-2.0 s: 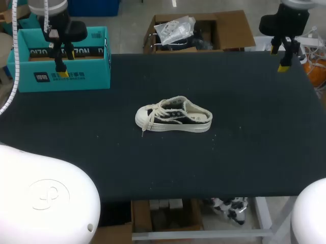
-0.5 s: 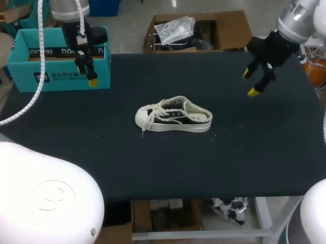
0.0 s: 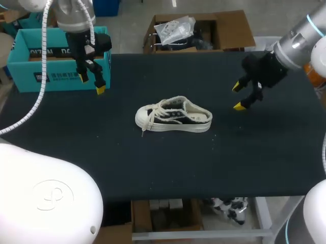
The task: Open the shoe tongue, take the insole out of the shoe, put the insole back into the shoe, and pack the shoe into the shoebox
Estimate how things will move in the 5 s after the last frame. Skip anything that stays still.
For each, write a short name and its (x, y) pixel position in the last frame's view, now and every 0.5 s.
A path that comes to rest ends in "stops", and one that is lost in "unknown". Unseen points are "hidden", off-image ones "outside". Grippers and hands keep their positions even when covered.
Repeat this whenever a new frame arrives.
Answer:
robot's left gripper: (93, 83) (105, 85) (129, 87) (143, 92) (146, 95) (149, 98) (154, 99) (172, 97) (178, 101) (178, 101) (169, 95)
robot's right gripper: (238, 97) (233, 100) (220, 112) (210, 119) (204, 122) (198, 121) stops

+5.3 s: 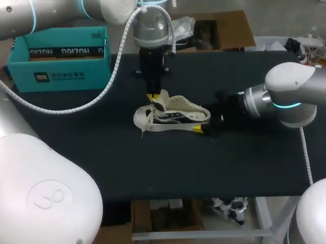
robot's left gripper: (153, 96) (142, 104) (145, 91) (156, 87) (163, 84) (177, 94) (174, 97) (176, 110) (174, 113) (174, 120) (175, 121)

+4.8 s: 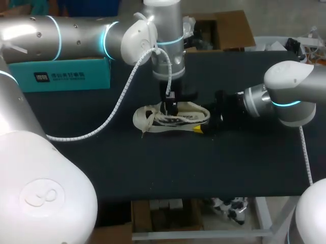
blue and white insole: (173, 117) (173, 117) (173, 117) (174, 117) (176, 116) (177, 115) (179, 115) stops
robot's left gripper: (175, 120) (175, 122) (174, 120) (177, 119) (181, 115) (178, 110) (177, 107) (188, 109) (193, 113) (199, 114) (201, 111)

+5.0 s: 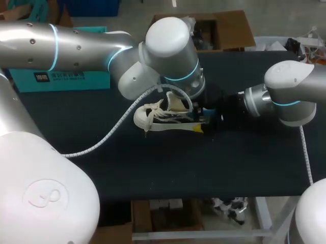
blue and white insole: (181, 114) (184, 111) (193, 102) (192, 93) (191, 83) (190, 74) (166, 65) (142, 58) (125, 60) (116, 63) (117, 64)
robot's left gripper: (201, 111) (202, 105) (204, 93) (207, 76) (193, 60) (191, 55) (162, 42) (132, 36) (113, 40) (101, 43) (102, 45)
robot's right gripper: (197, 119) (197, 119) (202, 116) (218, 111) (223, 102) (221, 92) (210, 87) (195, 88) (186, 92) (183, 94) (185, 96)

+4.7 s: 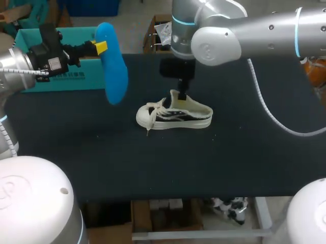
black and white canvas shoe: (174, 113) (174, 112) (177, 108) (178, 119) (181, 121) stops
blue and white insole: (113, 65) (119, 64) (139, 56) (155, 48) (151, 50) (152, 53) (151, 58) (156, 64) (165, 75) (172, 88) (172, 91)
robot's left gripper: (100, 44) (106, 44) (127, 38) (142, 30) (138, 31) (140, 33) (140, 37) (145, 46) (152, 48) (162, 66) (159, 67)
robot's right gripper: (184, 94) (185, 96) (188, 96) (188, 109) (195, 114) (199, 112) (195, 110) (205, 111) (209, 109) (221, 114) (220, 112)

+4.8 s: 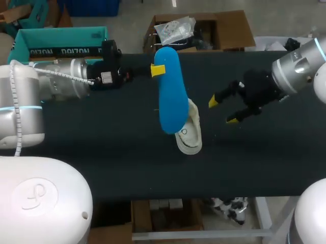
blue and white insole: (172, 91) (172, 91) (172, 91) (172, 91) (172, 91) (173, 91) (176, 93) (181, 96) (185, 98) (187, 99) (193, 102)
robot's left gripper: (159, 67) (159, 67) (159, 67) (159, 67) (159, 67) (159, 67) (163, 73) (169, 83) (173, 87) (171, 86) (146, 78)
robot's right gripper: (222, 112) (216, 118) (216, 114) (213, 111) (212, 107) (209, 113) (206, 115) (199, 114) (197, 115) (197, 117) (206, 120)

